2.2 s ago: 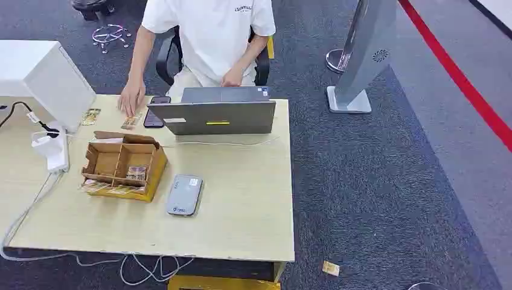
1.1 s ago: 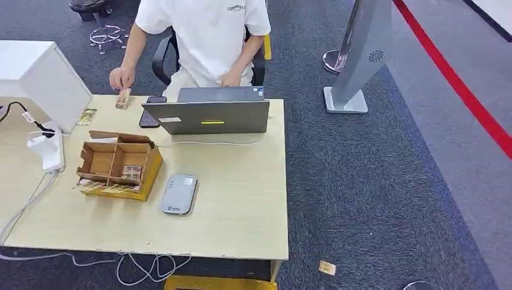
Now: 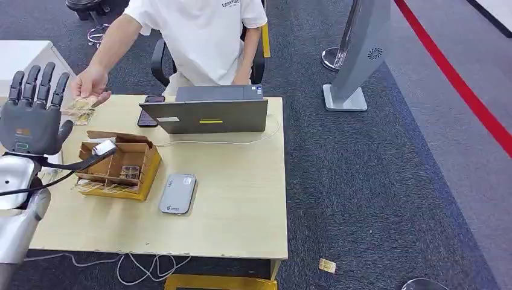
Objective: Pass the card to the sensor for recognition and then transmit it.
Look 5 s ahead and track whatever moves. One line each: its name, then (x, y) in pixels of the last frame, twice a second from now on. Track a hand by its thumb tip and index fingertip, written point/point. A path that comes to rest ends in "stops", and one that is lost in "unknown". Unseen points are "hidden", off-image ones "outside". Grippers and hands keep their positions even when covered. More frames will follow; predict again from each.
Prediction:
tan printed card: (80, 106) (87, 111) (95, 117) (110, 124) (128, 132) (146, 139) (166, 172) (162, 176) hidden hidden hidden
robot hand: (70, 123)/(66, 75) (80, 127)/(78, 76) (91, 131)/(91, 77) (111, 136)/(110, 92) (132, 140)/(130, 111) (154, 144)/(150, 131) (171, 180)/(170, 167) (169, 182)/(168, 171) (170, 187)/(171, 176) stops
human hand on the left: (83, 96)/(94, 105) (90, 102)/(100, 108) (97, 109)/(106, 111) (109, 108)/(115, 111) (123, 105)/(125, 111) (137, 103)/(135, 110) (138, 106)/(137, 114) (138, 105)/(138, 113) stops
human hand on the right: (234, 82)/(237, 87) (233, 81)/(236, 87) (232, 81)/(235, 87) (229, 81)/(232, 87) (226, 81)/(228, 87) (223, 81)/(225, 87) (218, 80)/(220, 86) (209, 79)/(213, 85) (202, 77)/(203, 83) (200, 76)/(202, 83) (198, 75)/(201, 83)

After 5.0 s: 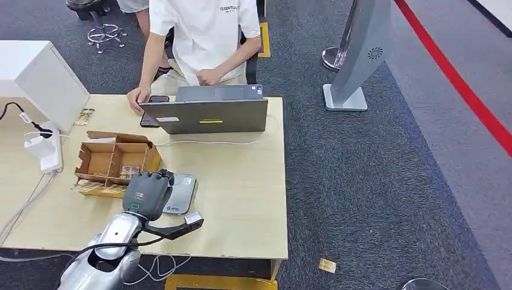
tan printed card: hidden hidden hidden hidden hidden (170, 142) (157, 133) (109, 107) (108, 110) (113, 109) (118, 109)
robot hand: (170, 187)/(171, 176) (170, 188)/(172, 178) (175, 189)/(178, 177) (178, 189)/(182, 177) (176, 174)/(179, 162) (171, 149)/(170, 138) (156, 140)/(155, 128) (106, 115)/(102, 102) (110, 119)/(106, 107) (120, 122)/(111, 97) (130, 125)/(116, 88)
human hand on the left: (140, 103)/(142, 113) (140, 102)/(142, 111) (141, 102)/(144, 111) (142, 103)/(146, 111) (140, 102)/(144, 110) (131, 95)/(138, 105) (114, 82)/(128, 99) (90, 83)/(110, 104) (101, 102)/(111, 107) (109, 101)/(113, 106) (116, 99)/(116, 104)
human hand on the right: (198, 75)/(201, 83) (194, 27)/(188, 38) (191, 10)/(183, 15) (194, 1)/(187, 5) (202, 32)/(200, 40) (201, 80)/(205, 85) stops

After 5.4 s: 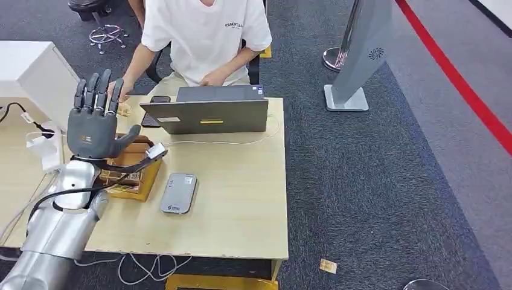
robot hand: (138, 127)/(120, 80) (148, 163)/(140, 117) (159, 199)/(160, 155) (150, 221)/(153, 177) (110, 222)/(104, 178) (81, 220)/(71, 176) (87, 209)/(78, 167) (106, 197)/(102, 158) (113, 196)/(111, 156) (119, 196)/(119, 155) (124, 196)/(126, 155)
human hand on the left: (122, 99)/(118, 103) (151, 87)/(150, 93) (179, 74)/(182, 82) (196, 67)/(202, 76) (194, 68)/(202, 77) (193, 67)/(201, 77) (193, 66)/(201, 77) (193, 66)/(201, 77) (194, 69)/(199, 78) stops
human hand on the right: (201, 81)/(204, 86) (197, 74)/(198, 80) (194, 66)/(192, 75) (191, 63)/(188, 73) (190, 65)/(188, 75) (188, 65)/(186, 75) (186, 63)/(182, 73) (186, 63)/(182, 73) (187, 67)/(181, 78) stops

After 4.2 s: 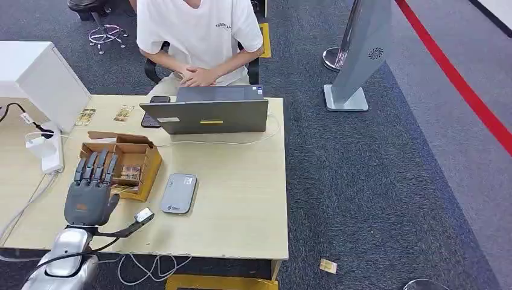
yellow-green printed card: (117, 189) (117, 189) (117, 189) (117, 189) (117, 189) (117, 189) (117, 189) (117, 188) (117, 186) (123, 183) (133, 178)
robot hand: (117, 195)/(115, 155) (121, 196)/(122, 155) (124, 196)/(126, 155) (123, 196)/(124, 154) (122, 194)/(123, 153) (122, 195)/(122, 153) (122, 197)/(122, 159) (122, 194)/(122, 167) (122, 191)/(121, 175) (128, 187)/(127, 175) (138, 183)/(136, 171)
human hand on the left: (194, 70)/(198, 79) (194, 70)/(198, 79) (194, 70)/(198, 79) (194, 70)/(198, 79) (194, 70)/(198, 79) (194, 70)/(198, 79) (194, 70)/(198, 79) (194, 70)/(198, 79) (194, 70)/(198, 79) (180, 76)/(185, 85) (156, 86)/(163, 93)

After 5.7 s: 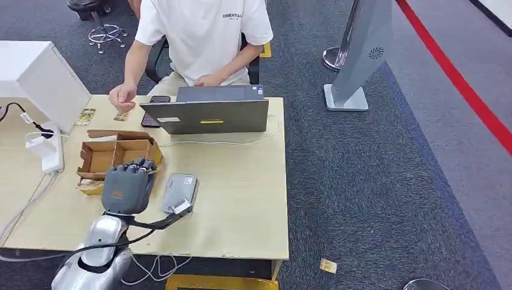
yellow-green printed card: (146, 171) (178, 155) (105, 106) (78, 114) (62, 120) (90, 121) (118, 122) (116, 124) (117, 124) (121, 123) (122, 123)
robot hand: (152, 176)/(150, 164) (178, 166)/(173, 155) (112, 112)/(109, 99) (80, 122)/(76, 109) (55, 130)/(50, 117) outside outside outside outside outside outside
human hand on the left: (122, 99)/(133, 106) (125, 96)/(138, 103) (106, 91)/(121, 107) (78, 104)/(89, 114) (62, 115)/(67, 121) (90, 115)/(88, 125) (118, 115)/(108, 129) (112, 116)/(101, 132) (113, 115)/(103, 131) (118, 115)/(108, 130) (119, 114)/(107, 130)

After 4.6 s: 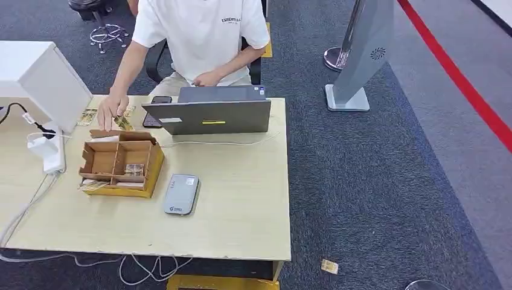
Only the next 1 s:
yellow-green printed card: (122, 123) (122, 123) (117, 141)
human hand on the left: (119, 115)/(109, 130) (118, 114)/(106, 131) (103, 128)/(105, 139)

